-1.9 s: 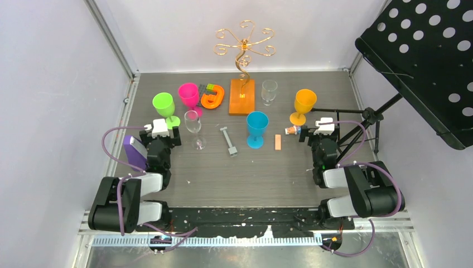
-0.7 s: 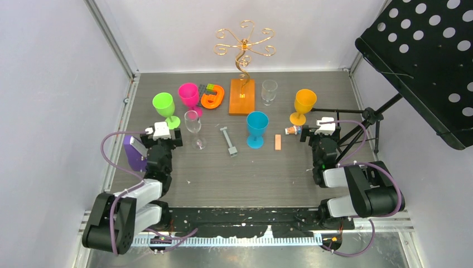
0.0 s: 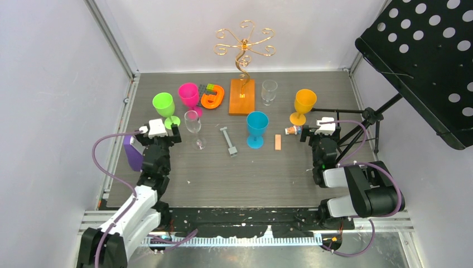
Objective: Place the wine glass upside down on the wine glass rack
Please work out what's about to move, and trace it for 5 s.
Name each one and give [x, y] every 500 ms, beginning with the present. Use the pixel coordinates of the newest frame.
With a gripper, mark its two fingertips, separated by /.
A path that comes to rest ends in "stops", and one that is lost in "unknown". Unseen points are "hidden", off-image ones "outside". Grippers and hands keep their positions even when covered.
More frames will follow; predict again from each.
robot's left gripper: [148, 127]/[172, 123] [145, 123]/[169, 118] [138, 114]/[163, 108] [148, 98]/[173, 93] [169, 76]/[188, 69] [195, 59]/[202, 49] [202, 56]/[206, 45] stops
robot's right gripper: [308, 126]/[329, 127] [309, 123]/[331, 124] [310, 110]/[332, 112] [310, 97]/[332, 100] [290, 74]/[306, 82] [278, 50]/[283, 66] [273, 45]/[274, 62] [265, 46]/[268, 61] stops

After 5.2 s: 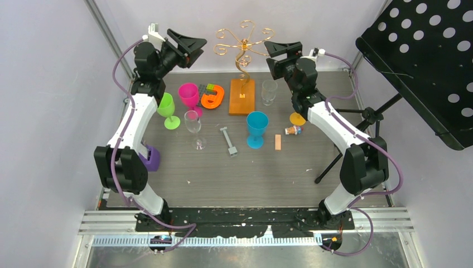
gold wire rack with orange wooden base: [243, 74] [243, 74] [243, 74] [243, 74] [243, 74] [243, 74] [243, 74] [242, 74] [240, 76] [237, 82] [237, 84]
robot's left gripper: [201, 50]/[204, 40] [205, 53]/[207, 43] [214, 54]/[217, 44] [218, 56]/[220, 48] [221, 53]/[223, 47] [223, 52]/[224, 48] [223, 52]/[223, 51] [223, 53]/[223, 52] [220, 56]/[220, 55] [217, 59]/[218, 58] [215, 66]/[215, 65]
robot's right gripper: [266, 44]/[268, 59] [263, 44]/[265, 58] [268, 45]/[270, 55] [271, 46]/[272, 53] [270, 49]/[271, 52] [271, 51]/[271, 52] [270, 51]/[271, 53] [269, 53]/[270, 54] [267, 56]/[268, 57] [266, 62]/[266, 63] [265, 65]/[265, 66]

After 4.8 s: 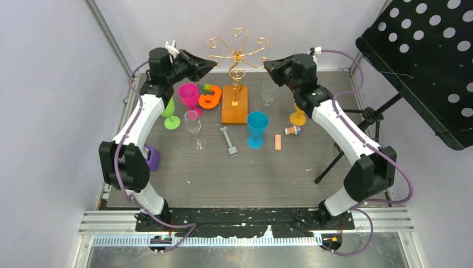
gold wire rack with orange wooden base: [236, 83] [237, 86] [233, 94] [231, 98] [227, 106] [227, 114] [226, 119] [226, 123] [226, 127] [227, 133] [229, 134]
grey bolt: [229, 141] [229, 141] [228, 147] [226, 149] [224, 153] [223, 159] [222, 163] [222, 168] [222, 170] [221, 179] [221, 182]
robot's left gripper: [215, 64]/[216, 63] [215, 70]/[215, 69] [210, 77]/[210, 77] [206, 87]/[206, 86] [203, 99]/[203, 98] [201, 110]/[201, 110] [199, 116]/[200, 116] [198, 124]/[198, 123] [197, 130]/[197, 130] stops
robot's right gripper: [265, 64]/[265, 65] [265, 70]/[265, 71] [261, 77]/[262, 78] [260, 86]/[260, 87] [258, 99]/[258, 100] [258, 110]/[259, 110] [257, 116]/[258, 116] [257, 122]/[258, 122] [257, 127]/[257, 128] stops

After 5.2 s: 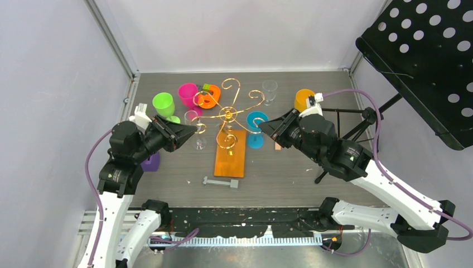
blue wine glass: [256, 129] [256, 129] [256, 129] [256, 129] [257, 129] [259, 130] [270, 129] [288, 117] [315, 94] [266, 89] [227, 111]
robot's left gripper: [195, 129]/[196, 126] [194, 130]/[196, 122] [186, 133]/[192, 123] [176, 141]/[187, 133] [174, 144]/[186, 136] [174, 145]/[186, 137] [175, 146]/[187, 138] [171, 145]/[183, 137] [155, 124]/[168, 122] [177, 102]/[187, 106] [200, 111]/[203, 110]
robot's right gripper: [260, 125]/[262, 126] [260, 116]/[268, 123] [278, 110]/[291, 120] [276, 117]/[292, 125] [263, 124]/[276, 127] [271, 124]/[272, 124] [282, 126]/[283, 126] [303, 116]/[304, 116] [342, 96]/[343, 97] [265, 92]/[266, 92] [249, 105]/[250, 105]

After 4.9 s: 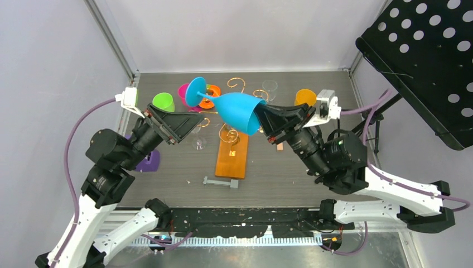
blue wine glass: [230, 108] [213, 123] [207, 122] [205, 126] [206, 129] [208, 137] [208, 134] [208, 132] [212, 132] [213, 134] [206, 137]
robot's left gripper: [199, 112]/[204, 112] [199, 104]/[194, 103] [201, 101]/[197, 100] [208, 104]/[204, 103] [207, 106]/[204, 105] [203, 108]/[202, 108] [209, 105]/[207, 106] [208, 108]/[207, 109] [206, 110]/[205, 110] stops
robot's right gripper: [252, 103]/[253, 102] [236, 120]/[236, 119] [232, 121]/[232, 121] [228, 127]/[229, 126] [228, 134]/[229, 134] [229, 139]/[230, 139] [229, 136]/[230, 136] [231, 134]/[232, 134] [234, 134]/[235, 133] [234, 140]/[235, 140] [234, 145]/[247, 138]

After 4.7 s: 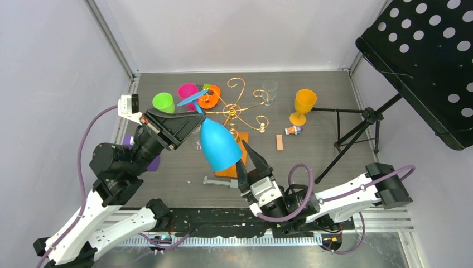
blue wine glass: [215, 135] [197, 138] [193, 144] [194, 149] [203, 145] [207, 139] [207, 140] [206, 140] [206, 140] [210, 140] [211, 136]
robot's left gripper: [207, 112]/[206, 113] [196, 115]/[196, 116] [180, 132]/[181, 133] [197, 140]/[198, 140] [203, 134]/[204, 135] [207, 130]/[208, 130] [207, 130]/[208, 131] [207, 131]/[207, 131] [206, 131]/[207, 132] [210, 131]/[211, 132] [212, 126]/[213, 127]
robot's right gripper: [233, 144]/[241, 139] [238, 146]/[255, 137] [264, 120]/[289, 114] [271, 103]/[292, 95] [251, 123]/[269, 114] [245, 122]/[259, 114] [230, 117]/[241, 107] [229, 114]/[240, 104] [228, 113]/[236, 105] [230, 109]/[232, 107] [229, 108]/[231, 106]

